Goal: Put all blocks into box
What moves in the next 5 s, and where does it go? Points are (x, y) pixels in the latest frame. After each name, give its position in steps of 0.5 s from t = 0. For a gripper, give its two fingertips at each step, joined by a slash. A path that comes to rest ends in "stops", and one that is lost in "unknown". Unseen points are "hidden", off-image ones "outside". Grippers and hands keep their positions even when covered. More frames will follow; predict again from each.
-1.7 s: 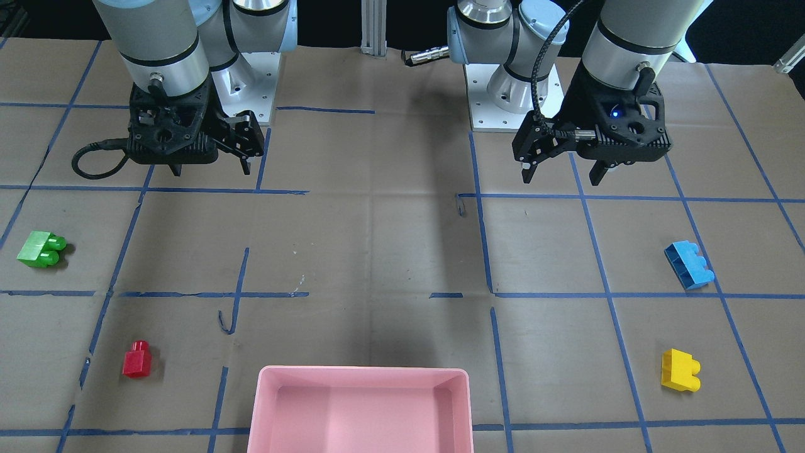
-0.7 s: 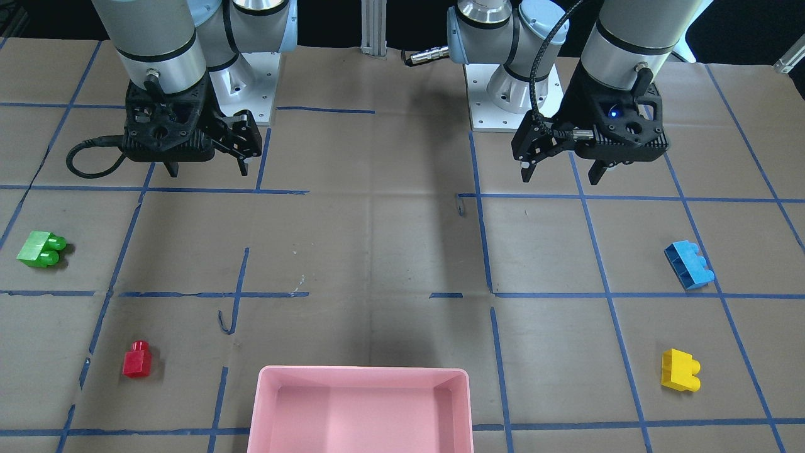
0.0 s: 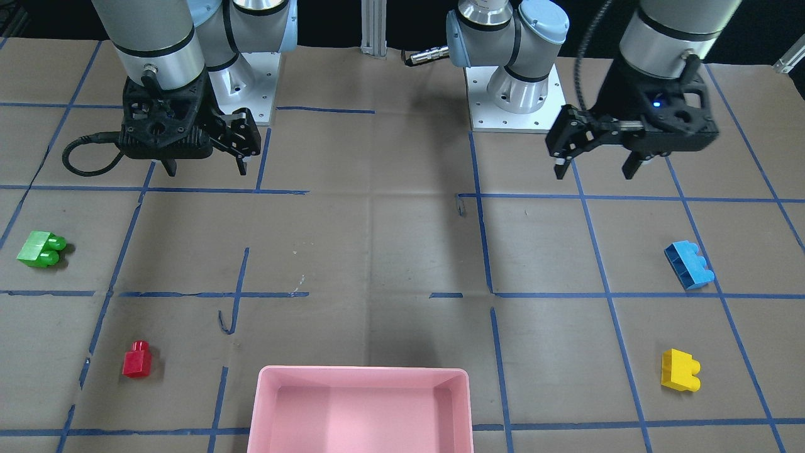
robot's left gripper: (621, 178)/(560, 178) (706, 177)/(650, 183) (790, 157)/(744, 166) (789, 157)/(748, 165) (776, 189)/(738, 197) (758, 231)/(724, 239) (737, 264)/(705, 273) (715, 265)/(684, 275) (709, 265)/(678, 274) (706, 265)/(678, 274) (699, 267)/(679, 273)
robot's right gripper: (243, 173)/(179, 174) (244, 173)/(180, 174) (246, 175)/(183, 176) (232, 178)/(169, 178) (146, 174)/(79, 174) (41, 174)/outside (46, 187)/outside (40, 213)/outside (38, 238)/outside (46, 255)/(1, 247) (51, 255)/(7, 247)

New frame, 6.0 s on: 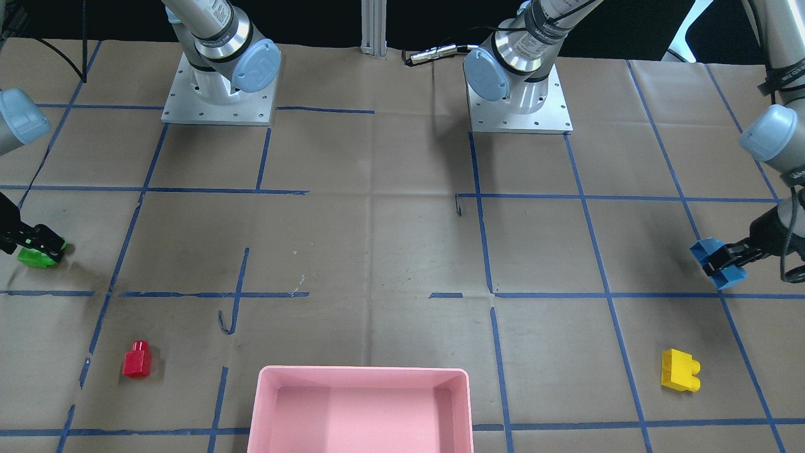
green block: (42, 252) (34, 250) (26, 249) (18, 248) hidden hidden hidden hidden (133, 330) (243, 370) (354, 410)
blue block: (718, 263) (685, 281) (652, 299) (620, 317) (528, 362) (432, 408) (418, 418) (414, 424) stops
robot's left gripper: (731, 266)/(708, 271) (775, 259)/(747, 262) (761, 281)/(724, 282) (633, 315)/(590, 312) (504, 359)/(461, 353) (448, 402)/(408, 395) (441, 428)/(402, 421) (453, 437)/(392, 428) (548, 393)/(479, 386) (708, 340)/(638, 337) (787, 319)/(727, 315)
robot's right gripper: (58, 258)/(15, 250) (57, 258)/(20, 251) (53, 257)/(25, 252) (34, 256)/(5, 251) outside outside (3, 300)/outside (80, 321)/(39, 322) (161, 334)/(120, 335) (288, 396)/(248, 393) (389, 419)/(350, 419)

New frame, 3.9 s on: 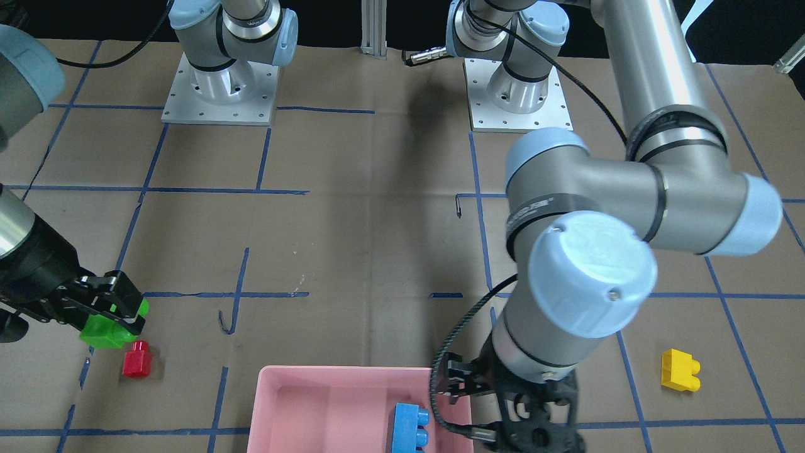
green block: (113, 323) (224, 363) (334, 403) (374, 430) (372, 445) stops
robot's left gripper: (521, 404)/(454, 397) (684, 347)/(613, 343) (777, 321)/(716, 317) outside/(756, 323) (770, 367)/(721, 359) (723, 378)/(675, 359) (708, 372)/(662, 353) (718, 371)/(671, 353) (711, 376)/(665, 358) (705, 376)/(660, 358) (699, 376)/(661, 361)
robot's right gripper: (142, 331)/(102, 332) (267, 380)/(227, 378) (380, 421)/(341, 420) (394, 425)/(357, 426) (399, 443)/(339, 444) (392, 437)/(329, 440) (303, 368)/(231, 378) (187, 327)/(109, 332) (136, 316)/(70, 314) (144, 338)/(88, 337) (159, 349)/(107, 349)

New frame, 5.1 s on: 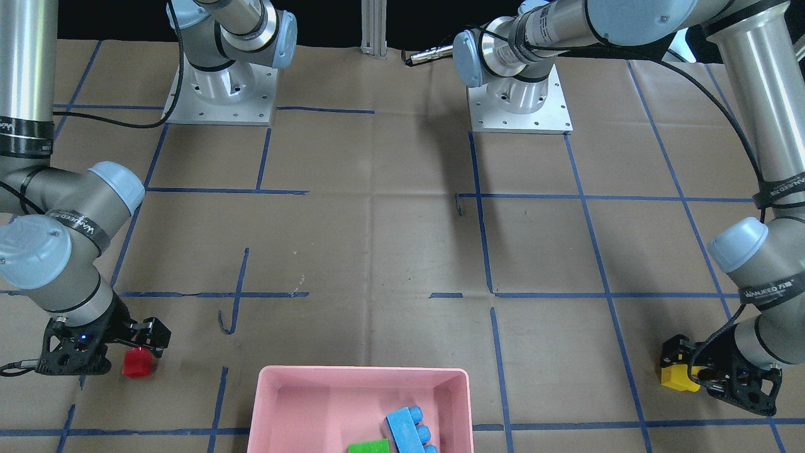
red block: (137, 360) (137, 360) (137, 360) (137, 361) (128, 363) (114, 342) (100, 319) (157, 341) (223, 371) (284, 396) (315, 404)
yellow block: (680, 371) (695, 377) (710, 384) (705, 393) (620, 405) (518, 422) (420, 440) (407, 442) stops
robot's left gripper: (698, 376)/(661, 362) (694, 376)/(664, 364) (726, 387)/(692, 373) (751, 393)/(711, 377) (645, 401)/(604, 395) (489, 399)/(448, 403) (431, 432)/(393, 437) (455, 437)/(396, 445) (585, 362)/(518, 363) (608, 235)/(545, 231) (579, 187)/(522, 180)
robot's right gripper: (160, 352)/(108, 353) (162, 364)/(109, 365) (167, 360)/(116, 362) (156, 364)/(128, 366) (144, 367)/(123, 369) (124, 356)/(102, 358) (112, 328)/(89, 331) (120, 274)/(96, 276) (177, 311)/(150, 316) (308, 401)/(283, 408) (362, 439)/(339, 446)

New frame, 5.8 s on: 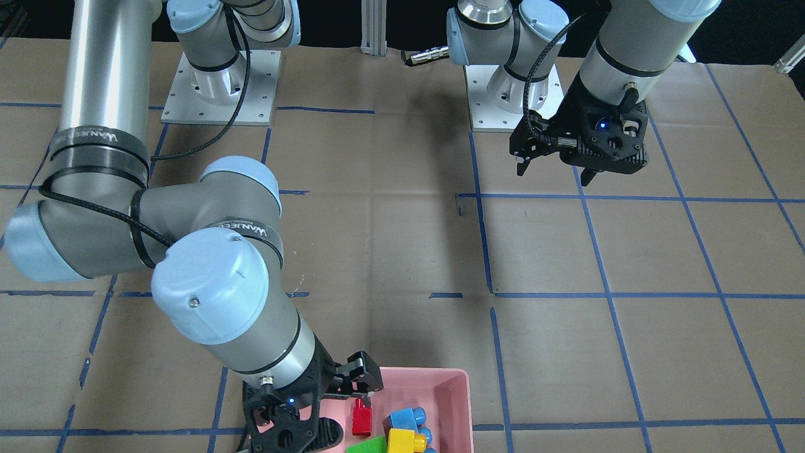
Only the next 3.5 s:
robot's right gripper: (365, 400)/(302, 418) (296, 279)/(227, 290) (241, 186)/(169, 189) (252, 167)/(190, 169) (252, 160)/(191, 161) (250, 151)/(188, 152) (244, 147)/(181, 147) (243, 149)/(179, 149)

